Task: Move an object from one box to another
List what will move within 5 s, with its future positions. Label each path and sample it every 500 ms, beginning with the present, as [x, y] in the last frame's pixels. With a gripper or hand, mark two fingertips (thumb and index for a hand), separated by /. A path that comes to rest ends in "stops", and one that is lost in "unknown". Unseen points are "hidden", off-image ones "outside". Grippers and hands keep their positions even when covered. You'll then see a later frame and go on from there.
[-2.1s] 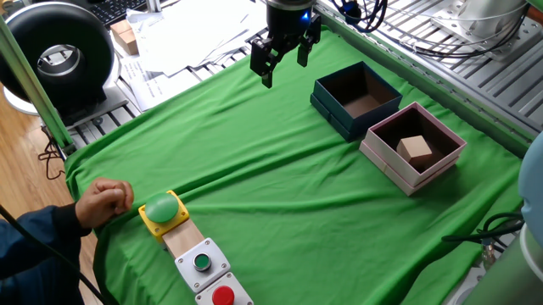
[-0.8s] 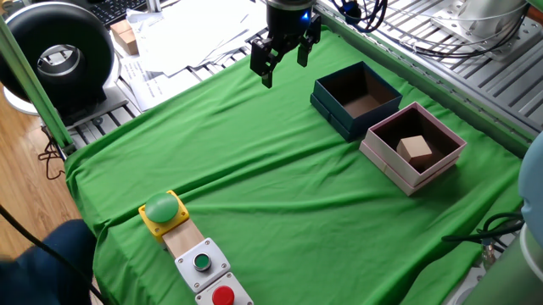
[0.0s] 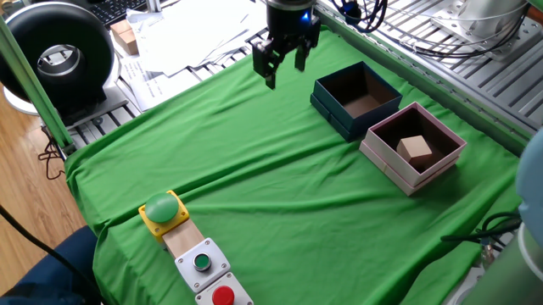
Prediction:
gripper: [285, 82]/[286, 81] [292, 95]/[293, 95] [303, 94]/[304, 93] [325, 84]/[325, 83] [332, 82]/[333, 82] [333, 79]/[333, 78] [334, 78]/[334, 78] [335, 77]/[335, 76] [361, 86]/[367, 76] [391, 103]/[393, 89] [402, 118]/[401, 108]

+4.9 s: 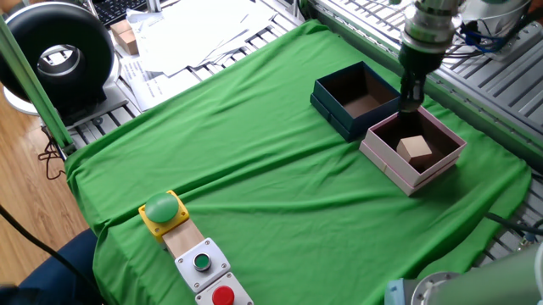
light blue box: hidden hidden hidden hidden [73, 209] [107, 165] [111, 164] [115, 160] stops
push-button panel: [196, 258] [196, 258] [196, 258] [196, 258] [196, 258] [196, 258] [196, 258] [193, 253] [187, 245] [183, 240] [183, 240]
hand on the left: outside outside [97, 296]/[113, 299] [84, 267]/[87, 276] [77, 230]/[57, 223] [64, 164]/[76, 132] [67, 191]/[74, 149] [32, 222]/[53, 202] outside [47, 301]/[61, 300] [137, 280]/[148, 274]
gripper: [400, 116]/[401, 107] [403, 126]/[402, 113] [403, 125]/[403, 121] [406, 129]/[406, 127] [414, 138]/[408, 116] [420, 149]/[408, 121] [423, 155]/[408, 127] [422, 157]/[407, 129] [422, 160]/[407, 132] [421, 159]/[409, 135] [415, 152]/[412, 145]

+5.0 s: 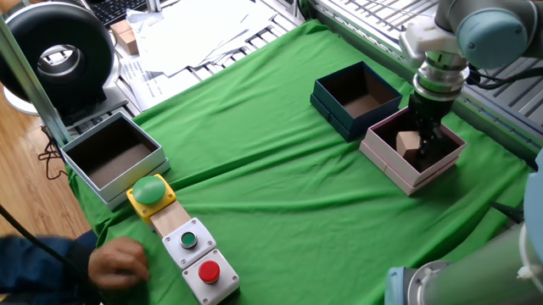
wooden cube: [411, 147] [405, 141] [403, 118] [387, 91] [365, 77] [352, 76] [355, 87] [359, 98] [361, 107] hidden hidden
gripper: [414, 151]/[413, 146] [412, 144]/[412, 144] [413, 121]/[413, 120] [397, 95]/[397, 94] [369, 76]/[369, 75] [360, 82]/[358, 75] [363, 95]/[351, 70] [360, 79]/[360, 78] [380, 108]/[380, 108] [381, 120]/[381, 119] [354, 130]/[354, 130]

